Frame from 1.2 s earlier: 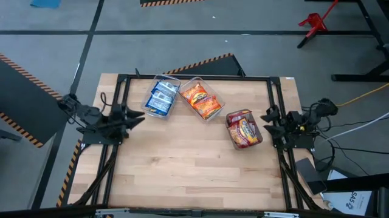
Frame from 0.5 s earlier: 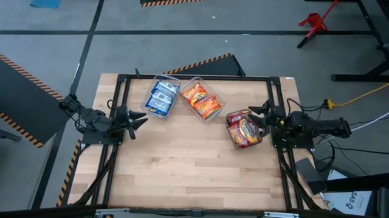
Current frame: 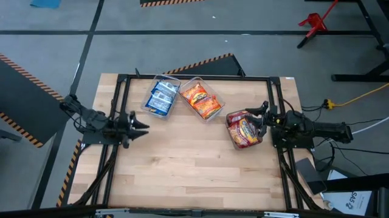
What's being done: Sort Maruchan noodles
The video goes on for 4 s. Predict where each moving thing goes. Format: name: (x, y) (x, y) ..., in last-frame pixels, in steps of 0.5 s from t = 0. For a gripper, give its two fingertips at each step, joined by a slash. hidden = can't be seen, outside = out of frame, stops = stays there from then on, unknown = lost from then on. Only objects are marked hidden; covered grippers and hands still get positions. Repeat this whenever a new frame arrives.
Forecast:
robot's left gripper: (149, 128)/(148, 132) (150, 140)/(148, 145) stops
robot's right gripper: (244, 116)/(245, 110) (244, 113)/(246, 108) (243, 126)/(242, 120) stops

